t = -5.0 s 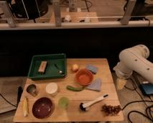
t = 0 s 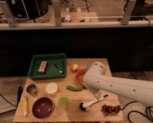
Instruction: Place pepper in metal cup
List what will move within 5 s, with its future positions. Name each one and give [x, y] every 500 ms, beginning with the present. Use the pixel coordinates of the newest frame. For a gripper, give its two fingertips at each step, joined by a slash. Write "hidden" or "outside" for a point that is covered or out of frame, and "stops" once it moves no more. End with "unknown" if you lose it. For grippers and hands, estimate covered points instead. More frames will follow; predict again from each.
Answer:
robot's right gripper: [97, 100]/[84, 87] [96, 100]/[82, 87] [95, 99]/[81, 88] [94, 100]/[80, 89] [92, 100]/[80, 91] [93, 100]/[80, 91] [93, 100]/[79, 91] [89, 100]/[76, 90] [82, 100]/[71, 87] [79, 101]/[72, 86] [77, 102]/[71, 87]

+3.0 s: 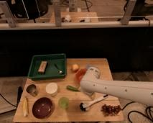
robot's right gripper: [93, 100]/[79, 91] [89, 100]/[76, 90] [82, 100]/[71, 87] [79, 101]/[72, 86] [77, 102]/[71, 87] [77, 102]/[74, 87] [76, 97]/[75, 89] [77, 93]/[76, 91] [78, 94]/[77, 89] [72, 107]/[69, 92] [70, 110]/[67, 92]

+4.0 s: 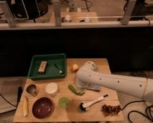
light green cup: [64, 103] [64, 103] [63, 104] [62, 104] [60, 103] stops
robot's right gripper: [78, 94]/[77, 89] [72, 107]/[69, 92] [70, 110]/[67, 92] [67, 106]/[65, 89] [65, 103]/[65, 86] [66, 100]/[68, 84] [68, 99]/[70, 84] [71, 97]/[74, 83] [74, 98]/[77, 83] [75, 95]/[77, 88] [77, 92]/[77, 91]

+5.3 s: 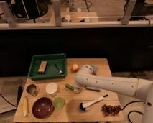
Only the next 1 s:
green pepper: [74, 88] [70, 85] [67, 83]
robot's right gripper: [76, 91]/[76, 90] [70, 87]/[70, 86] [70, 86]/[70, 85]

